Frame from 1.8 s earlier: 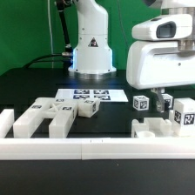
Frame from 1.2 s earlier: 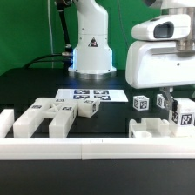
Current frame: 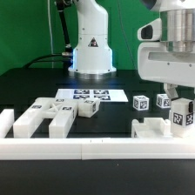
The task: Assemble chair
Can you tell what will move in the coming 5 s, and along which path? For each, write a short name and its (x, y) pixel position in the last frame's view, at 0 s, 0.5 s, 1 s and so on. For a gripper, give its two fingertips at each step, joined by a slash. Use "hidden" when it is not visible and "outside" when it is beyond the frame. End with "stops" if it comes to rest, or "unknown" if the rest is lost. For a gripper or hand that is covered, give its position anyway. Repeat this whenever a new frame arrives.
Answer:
gripper: (178, 108)/(192, 111) (177, 108)/(193, 112) (166, 109)/outside (167, 110)/outside (166, 112)/outside (175, 111)/(191, 110) (175, 109)/(192, 110) (175, 110)/(189, 113) (180, 109)/(189, 113) (179, 108)/(191, 114) (171, 108)/outside

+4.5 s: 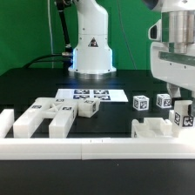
gripper: (179, 108)/(191, 114) (171, 108)/outside (170, 110)/outside (172, 111)/outside (176, 111)/(193, 110) (175, 110)/(192, 112) (177, 108)/(190, 112) (179, 108)/(188, 113) (178, 107)/(191, 114) (169, 107)/outside (166, 109)/outside

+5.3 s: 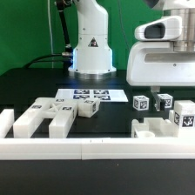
white chair leg with tags: (184, 119) (182, 119) (172, 118) (163, 118) (165, 118) stops
white chair seat: (161, 132) (160, 131) (152, 129) (145, 129) stops
gripper: (164, 110)/outside (172, 110)/(193, 111) (164, 109)/(181, 111) (157, 108)/(173, 111) (141, 93)/(177, 98) (142, 93)/(178, 99) (113, 85)/(146, 88) (101, 86)/(133, 90) (89, 88)/(119, 92) (78, 91)/(107, 95) (72, 95)/(99, 98)

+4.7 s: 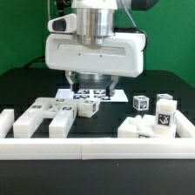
white chair leg with tags: (89, 108) (89, 108) (89, 108) (91, 108) (92, 108) (94, 108) (94, 108) (93, 108) (93, 108) (94, 108) (96, 108)
white chair backrest frame: (48, 115) (48, 115) (48, 115) (50, 115) (51, 115) stops
gripper: (76, 92)/(105, 95) (72, 97)/(99, 100) (74, 98)/(101, 102) (76, 104)/(103, 108) (81, 104)/(108, 108) (85, 104)/(112, 108) (89, 104)/(116, 108) (85, 103)/(112, 107) (83, 103)/(110, 106) (84, 105)/(111, 109) (88, 105)/(115, 109)

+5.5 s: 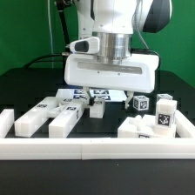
white chair leg with tags: (97, 108) (97, 107) (104, 108) (109, 110) stops
gripper: (93, 105)/(121, 109) (89, 106)/(117, 109) (95, 107)/(124, 110) (106, 107)/(134, 110) (97, 96)/(126, 97) (96, 95)/(124, 96) (95, 98)/(124, 98) (95, 98)/(124, 99) (93, 101)/(121, 102) (93, 106)/(121, 107) (95, 110)/(122, 111)

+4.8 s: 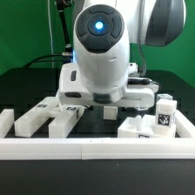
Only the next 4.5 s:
white chair leg with tags: (111, 110) (109, 110) (106, 107) (106, 94) (108, 87) (117, 77) (117, 84) (113, 89) (126, 95) (131, 95)
gripper: (93, 109)/(121, 109) (97, 111)/(119, 112) (101, 111)/(113, 111) (101, 95)/(114, 95) (100, 94)/(114, 95) (107, 78)/(122, 78) (109, 79)/(125, 79) (105, 81)/(120, 81) (116, 86)/(133, 87) (123, 86)/(140, 87)

